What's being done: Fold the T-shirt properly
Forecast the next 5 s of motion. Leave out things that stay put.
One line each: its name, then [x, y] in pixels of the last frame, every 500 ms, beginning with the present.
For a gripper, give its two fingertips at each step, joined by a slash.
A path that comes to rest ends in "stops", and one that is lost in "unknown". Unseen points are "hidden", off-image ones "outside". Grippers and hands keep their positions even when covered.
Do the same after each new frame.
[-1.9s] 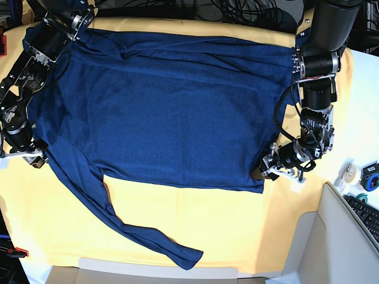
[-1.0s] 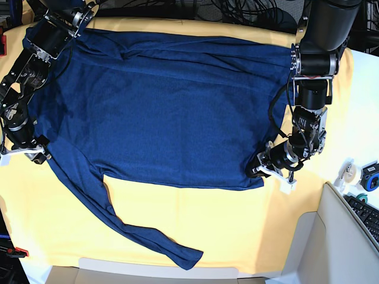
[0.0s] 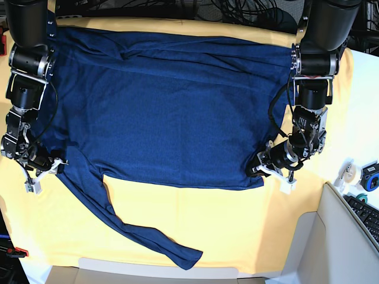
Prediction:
navy long-sleeved T-shirt: [154, 115] [154, 115] [154, 115] [154, 115] [156, 113] [156, 105] [155, 93] [153, 88] stops
robot's left gripper: [244, 173]/[244, 173] [240, 171]/[240, 171] [240, 170]/[240, 171] [240, 171]/[240, 171] [251, 182]/[250, 182] [262, 165]/[261, 165] [275, 135]/[274, 135] [271, 112]/[270, 111] [276, 111]/[269, 108] [287, 111]/[281, 109] [296, 118]/[289, 116]
robot's right gripper: [65, 164]/[54, 162] [55, 161]/[46, 157] [62, 161]/[54, 157] [66, 158]/[65, 157] [62, 146]/[61, 146] [60, 137]/[59, 137] [36, 115]/[36, 115] [45, 90]/[44, 90] [50, 89]/[40, 90] [36, 91]/[24, 90] [22, 117]/[11, 113]

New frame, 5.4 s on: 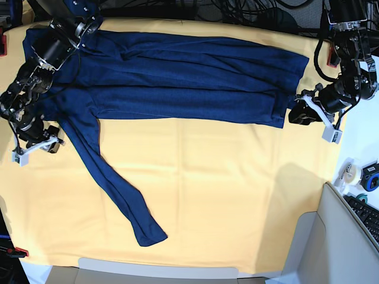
navy long-sleeved T-shirt: [152, 88] [152, 88] [152, 88] [153, 88] [154, 86] [156, 83] stops
robot's left gripper: [295, 118]/[288, 116] [295, 118]/[288, 116] [292, 118]/[285, 116] [291, 117]/[284, 115] [288, 117]/[282, 115] [286, 117]/[280, 115] [286, 117]/[280, 115] [282, 117]/[275, 115] [273, 113]/[266, 111] stops
robot's right gripper: [56, 146]/[47, 142] [81, 155]/[73, 151] [92, 155]/[84, 151] [93, 154]/[92, 154] [100, 123]/[99, 123] [121, 82]/[121, 82] [143, 59]/[142, 59] [149, 60]/[133, 70] [135, 139]/[118, 138] [135, 154]/[125, 145] [143, 160]/[138, 155]

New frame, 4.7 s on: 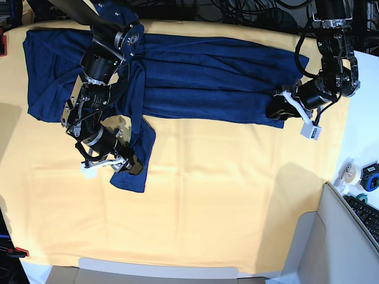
robot's left gripper: [272, 113]/[266, 111] [272, 113]/[266, 111] [298, 130]/[292, 130] [314, 131]/[307, 131] [313, 127]/[307, 127] [312, 123]/[306, 123] [335, 97]/[327, 98] [300, 93]/[294, 96] [289, 95]/[283, 98] [289, 96]/[284, 99] [294, 94]/[288, 99]
robot's right gripper: [144, 161]/[135, 151] [143, 157]/[143, 157] [199, 148]/[198, 148] [239, 119]/[238, 119] [250, 98]/[242, 106] [240, 116]/[222, 132] [146, 121]/[125, 124] [119, 114]/[100, 113] [115, 113]/[95, 112] stops

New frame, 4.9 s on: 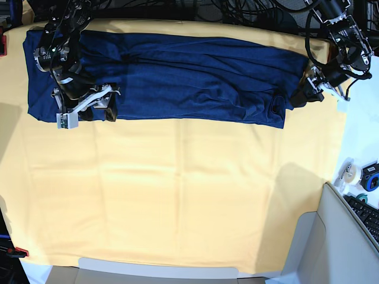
navy long-sleeved T-shirt: [159, 78] [158, 78] [157, 78] [152, 77] [129, 76] [114, 75] stops
robot's left gripper: [297, 96]/[292, 101] [273, 91]/[267, 94] [264, 90]/[259, 92] [253, 91]/[252, 90] [184, 80]/[183, 79] [152, 85]/[151, 83] [140, 86]/[139, 85] [136, 92]/[135, 91] [130, 99]/[123, 91] [180, 96]/[179, 96] [184, 88]/[184, 88]
robot's right gripper: [117, 112]/[97, 112] [118, 110]/[98, 110] [116, 110]/[97, 110] [87, 109]/[68, 105] [44, 88]/[27, 81] [37, 76]/[21, 69] [40, 75]/[24, 67] [44, 73]/[29, 65] [44, 74]/[28, 66] [44, 75]/[28, 67] [46, 72]/[31, 64]

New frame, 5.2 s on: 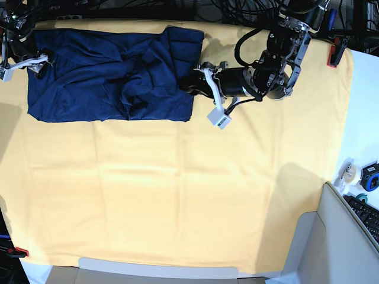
robot's left gripper: [184, 85]/[180, 82] [177, 88]/[170, 84] [171, 89]/[164, 84] [179, 90]/[172, 85] [179, 94]/[172, 90] [178, 93]/[170, 89] [167, 87]/[166, 87] [141, 66]/[140, 66] [113, 42]/[113, 41] [109, 41]/[106, 29] [117, 66]/[116, 66]
robot's right gripper: [46, 72]/[31, 64] [46, 72]/[31, 64] [46, 72]/[31, 64] [46, 72]/[31, 64] [46, 73]/[31, 64] [46, 72]/[31, 64] [46, 72]/[31, 64] [49, 72]/[34, 63] [49, 72]/[34, 63] [57, 74]/[41, 67] [61, 74]/[45, 66]

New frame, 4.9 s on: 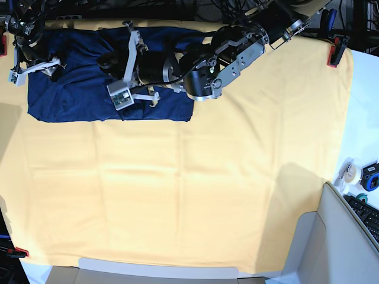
robot's left gripper: [105, 60]/[104, 56] [136, 73]/[136, 73] [112, 75]/[112, 74] [130, 89]/[129, 88] [139, 91]/[139, 91] [101, 94]/[101, 93] [137, 91]/[137, 90] [172, 92]/[171, 92] [199, 89]/[194, 86] [208, 92]/[202, 88] [208, 92]/[202, 89]
robot's right gripper: [60, 74]/[45, 66] [60, 74]/[45, 67] [60, 74]/[45, 66] [60, 74]/[45, 67] [61, 75]/[46, 67] [61, 75]/[46, 67] [46, 87]/[28, 86] [19, 74]/[3, 71] [24, 66]/[11, 61] [45, 85]/[32, 81] [63, 86]/[50, 84]

